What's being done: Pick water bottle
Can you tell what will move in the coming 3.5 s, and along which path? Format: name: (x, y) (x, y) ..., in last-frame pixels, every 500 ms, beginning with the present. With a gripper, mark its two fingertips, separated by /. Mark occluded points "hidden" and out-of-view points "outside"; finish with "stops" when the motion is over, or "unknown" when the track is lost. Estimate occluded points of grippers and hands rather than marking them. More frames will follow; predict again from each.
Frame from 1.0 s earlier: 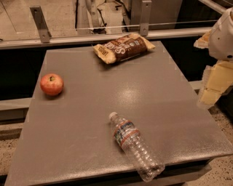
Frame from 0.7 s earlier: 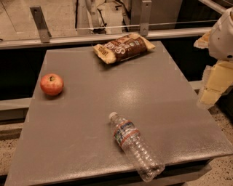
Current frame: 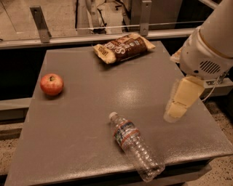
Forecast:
clear plastic water bottle: (137, 147) (137, 147) (137, 147) (137, 147) (137, 147) (138, 144) (139, 126) (139, 109)
robot gripper: (170, 119)/(172, 59) (148, 130)/(160, 74) (127, 142)/(149, 89) (114, 155)/(145, 107) (109, 161)/(146, 121) (116, 150)/(139, 130) (121, 129)/(138, 116) (124, 111)/(138, 98)

